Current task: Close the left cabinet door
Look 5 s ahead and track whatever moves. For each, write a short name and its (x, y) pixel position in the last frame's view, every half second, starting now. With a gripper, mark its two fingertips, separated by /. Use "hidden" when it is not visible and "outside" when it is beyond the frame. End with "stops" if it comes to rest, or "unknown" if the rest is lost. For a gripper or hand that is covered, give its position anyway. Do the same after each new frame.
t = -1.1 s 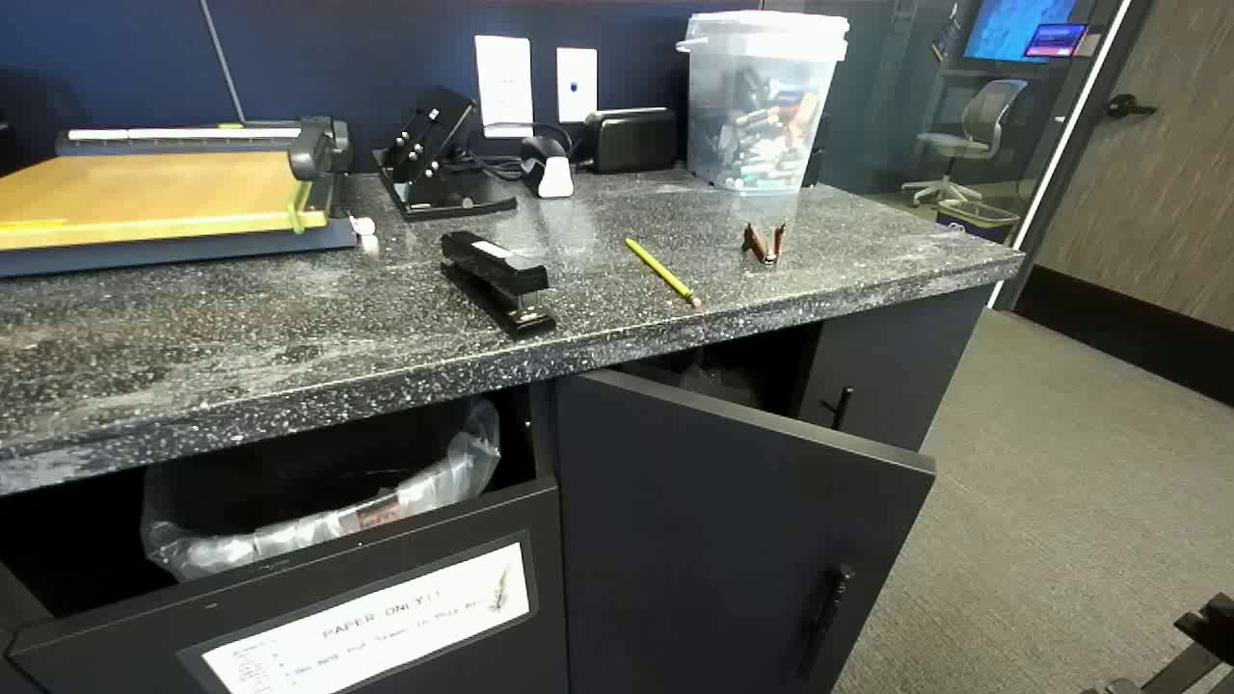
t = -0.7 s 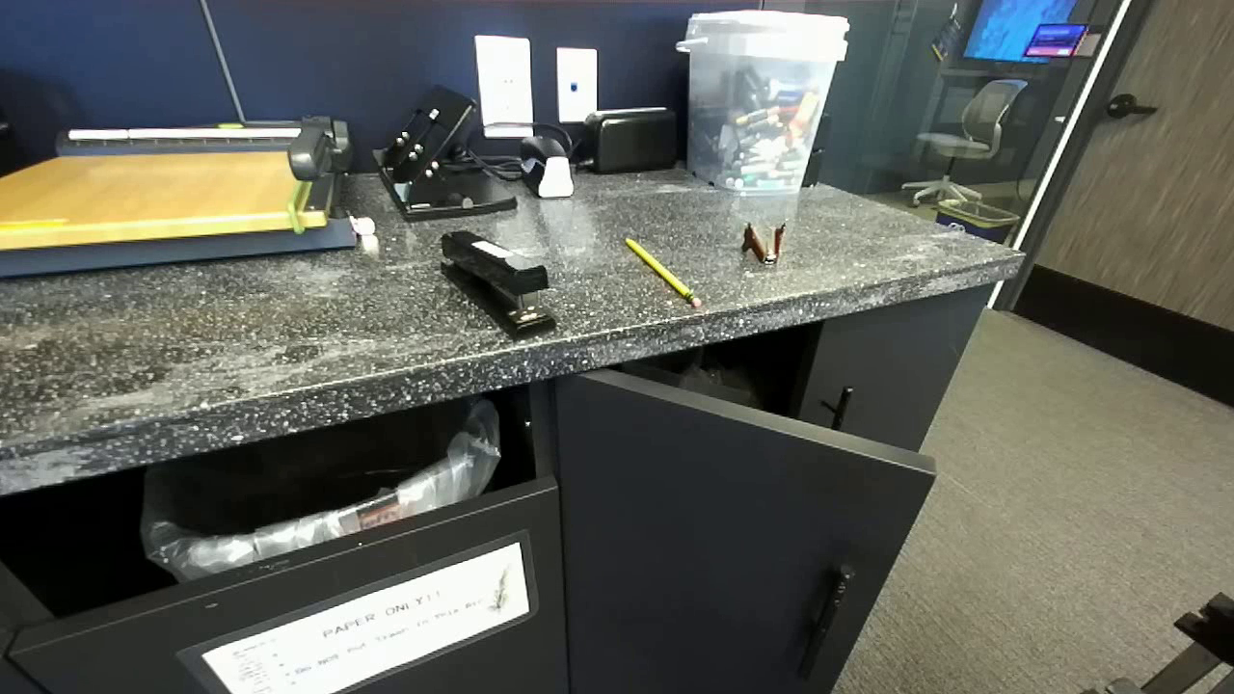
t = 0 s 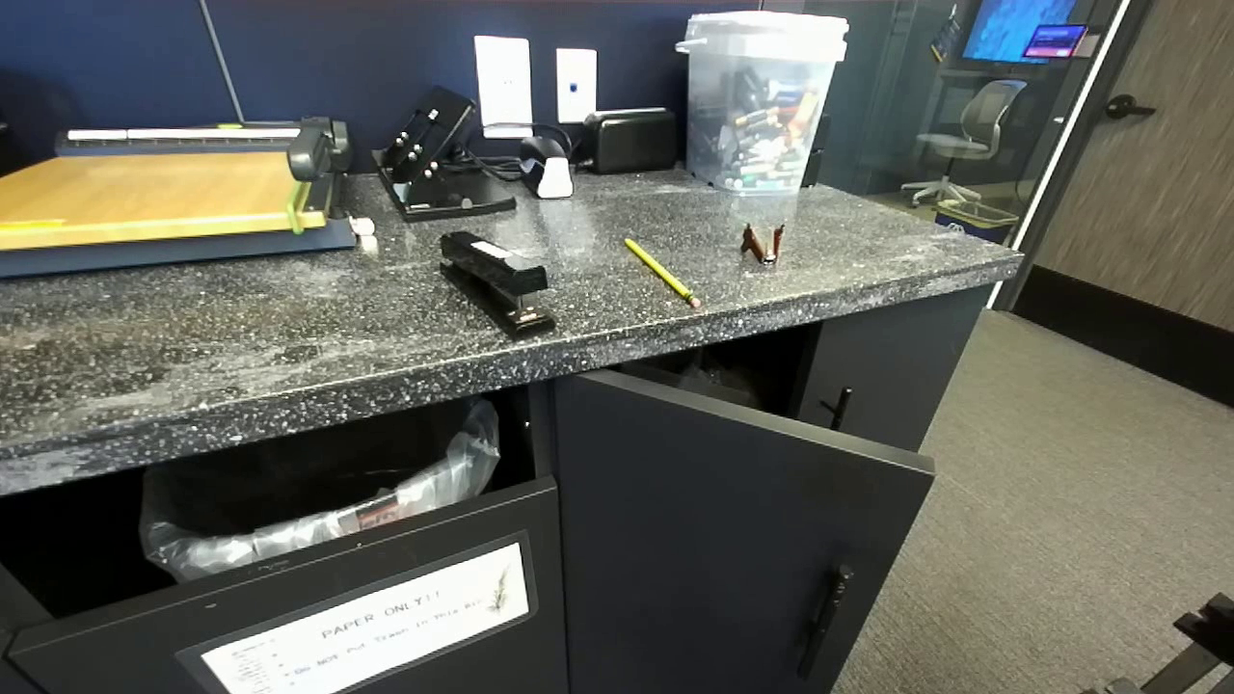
dark cabinet door with bar handle: (721, 547) (721, 547) (721, 547) (721, 547) (721, 546) (719, 542) (706, 526) (675, 515) (669, 522) (617, 520) (556, 529)
gripper: outside outside (1169, 596)/(1025, 609) (1037, 575)/(911, 564) (933, 556)/(818, 541) (896, 498)/(789, 474) (899, 426)/(803, 403) (780, 371)/(691, 361) (778, 392)/(692, 384) (803, 493)/(700, 488) (917, 607)/(788, 622)

